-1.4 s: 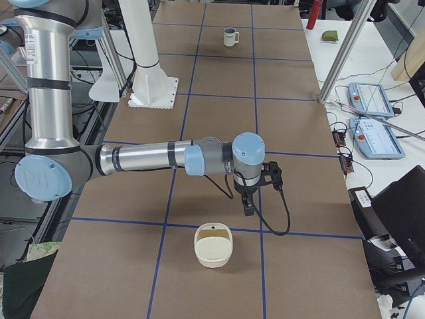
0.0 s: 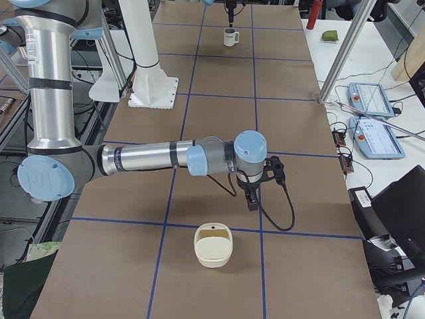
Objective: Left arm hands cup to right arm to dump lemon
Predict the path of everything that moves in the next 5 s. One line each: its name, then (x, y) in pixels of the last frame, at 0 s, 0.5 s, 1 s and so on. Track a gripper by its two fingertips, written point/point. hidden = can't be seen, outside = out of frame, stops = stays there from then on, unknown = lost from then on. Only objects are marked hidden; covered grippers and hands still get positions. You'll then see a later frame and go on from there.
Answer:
white mug: (231, 37) (231, 37) (235, 34) (239, 30) (249, 28) (261, 34) (266, 49) (269, 59) (269, 63) (261, 68) (254, 72)
robot's left gripper: (229, 24)/(229, 30) (228, 29)/(228, 36) (228, 34)/(228, 36) (230, 30)/(230, 30) (246, 23)/(246, 24) (256, 31)/(256, 32) (260, 46)/(260, 47) (264, 57)/(265, 57) (262, 60)/(263, 60) (253, 65)/(254, 65) (248, 67)/(248, 67)
robot's right gripper: (245, 183)/(251, 206) (245, 181)/(251, 203) (245, 181)/(250, 203) (246, 177)/(253, 200) (256, 161)/(266, 181) (273, 125)/(284, 139) (266, 96)/(275, 107) (249, 78)/(259, 88) (242, 71)/(252, 80) stops

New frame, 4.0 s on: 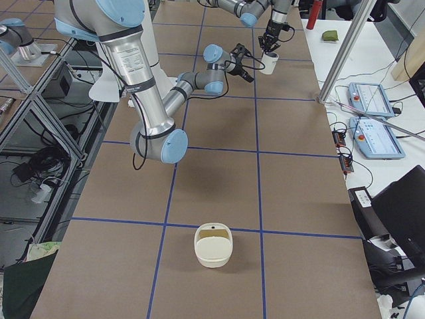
white mug: (269, 63) (261, 68) (253, 72) (248, 73) (246, 72) (246, 72) (247, 73) (248, 75) (250, 76) (260, 100) (256, 127)
robot's left gripper: (262, 60)/(262, 60) (253, 65)/(253, 65) (248, 67)/(248, 67) (243, 68)/(243, 68) (241, 67)/(241, 68) (240, 67)/(241, 68) (240, 67)/(241, 67) (239, 62)/(248, 67) (250, 51)/(262, 56) (256, 46)/(269, 51) (257, 45)/(270, 50)
robot's right gripper: (242, 71)/(252, 80) (241, 70)/(251, 79) (243, 70)/(252, 79) (242, 70)/(252, 79) (242, 70)/(252, 79) (242, 70)/(252, 79) (242, 69)/(251, 78) (242, 70)/(250, 79) (246, 74)/(254, 83) (261, 94)/(268, 104) (257, 127)/(262, 140)

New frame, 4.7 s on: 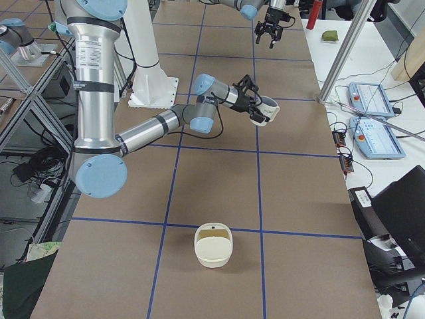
white mug: (265, 111) (249, 141) (233, 170) (218, 197) (217, 203) (217, 203) (217, 202) (220, 203) (219, 204) (214, 205) (211, 208)
yellow lemon: hidden hidden hidden (213, 195) (213, 200) hidden hidden hidden hidden (211, 224) (210, 227)
robot's left gripper: (257, 46)/(269, 50) (258, 45)/(271, 49) (260, 42)/(273, 46) (260, 42)/(273, 45) (260, 41)/(273, 45) (262, 39)/(275, 42) (269, 38)/(280, 40) (277, 31)/(285, 34) stops
robot's right gripper: (263, 108)/(269, 119) (249, 138)/(253, 155) (230, 169)/(231, 190) (219, 186)/(217, 207) (220, 189)/(216, 207) (220, 192)/(214, 206) (224, 194)/(217, 204) (228, 195)/(220, 203) (231, 203)/(222, 207) (224, 202)/(216, 202) (217, 207)/(210, 204)

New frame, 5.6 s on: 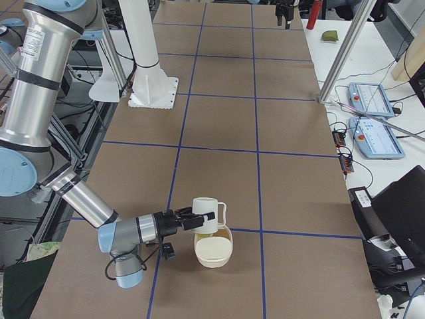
white mug: (208, 215) (208, 214) (209, 210) (210, 208) (211, 209) (211, 209) (222, 202) (245, 184) (282, 152) (296, 132) (284, 113)
robot's left gripper: (279, 28)/(286, 31) (279, 28)/(286, 31) (279, 28)/(286, 31) (279, 28)/(285, 32) (278, 30)/(284, 33) (277, 31)/(284, 35) (275, 32)/(282, 36) (271, 30)/(277, 34) (263, 35)/(269, 38) (259, 39)/(264, 43) (258, 40)/(263, 43)
robot's right gripper: (216, 214)/(208, 209) (217, 213)/(209, 206) (217, 210)/(209, 204) (218, 202)/(212, 205) (216, 196)/(213, 208) (212, 194)/(213, 213) (216, 196)/(219, 219) (246, 172)/(249, 194) (282, 144)/(288, 162) (294, 130)/(303, 140) (281, 109)/(289, 113)

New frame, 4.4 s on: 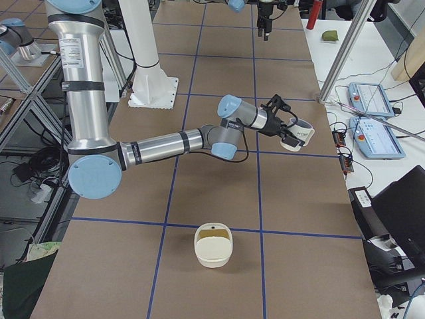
white mug: (297, 134) (286, 115) (274, 95) (263, 78) (260, 75) (257, 72) (257, 71) (258, 71) (258, 71) (258, 72) (264, 66)
robot's left gripper: (259, 39)/(265, 43) (258, 39)/(264, 43) (255, 42)/(260, 45) (255, 42)/(259, 45) (261, 52)/(265, 54) (258, 59)/(262, 61) (255, 63)/(258, 65) (255, 65)/(257, 67) (255, 66)/(257, 67) (256, 67)/(256, 67) (258, 64)/(258, 64)
robot's right gripper: (294, 132)/(303, 142) (282, 111)/(291, 116) (269, 89)/(277, 93) (260, 78)/(267, 82) (256, 74)/(262, 78) stops

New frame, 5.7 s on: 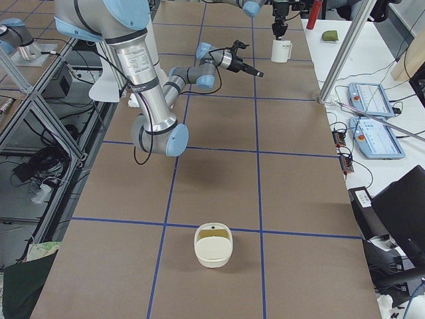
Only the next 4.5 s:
white mug: (281, 51) (285, 42) (290, 33) (278, 28) (260, 24) (247, 27) (237, 32) (235, 34) (233, 36) (232, 37)
robot's left gripper: (278, 47)/(278, 47) (289, 39)/(289, 39) (289, 29)/(289, 29) (278, 22)/(278, 22) (258, 20)/(258, 21) (242, 20)/(242, 20) (234, 28)/(234, 29) (231, 31)/(231, 32) (231, 27)/(231, 31) (239, 12)/(237, 18)
robot's right gripper: (256, 72)/(263, 76) (266, 70)/(274, 76) (281, 78)/(290, 87) (280, 90)/(288, 105) (275, 104)/(280, 121) (262, 120)/(265, 137) (253, 131)/(256, 148) (249, 130)/(250, 147) (245, 137)/(248, 155) (240, 162)/(247, 181)

